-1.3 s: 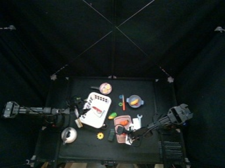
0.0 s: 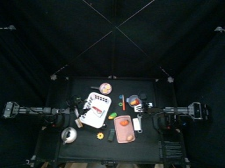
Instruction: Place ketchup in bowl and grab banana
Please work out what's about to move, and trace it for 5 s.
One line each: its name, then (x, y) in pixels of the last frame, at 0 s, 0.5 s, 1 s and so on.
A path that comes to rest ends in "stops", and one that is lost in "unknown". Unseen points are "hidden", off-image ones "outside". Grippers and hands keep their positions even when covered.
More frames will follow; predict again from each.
robot's right gripper: (139, 106) (138, 104) (139, 104) (138, 102) (138, 98) (139, 98) (137, 101) (136, 101) (135, 102) (134, 102) (135, 100)

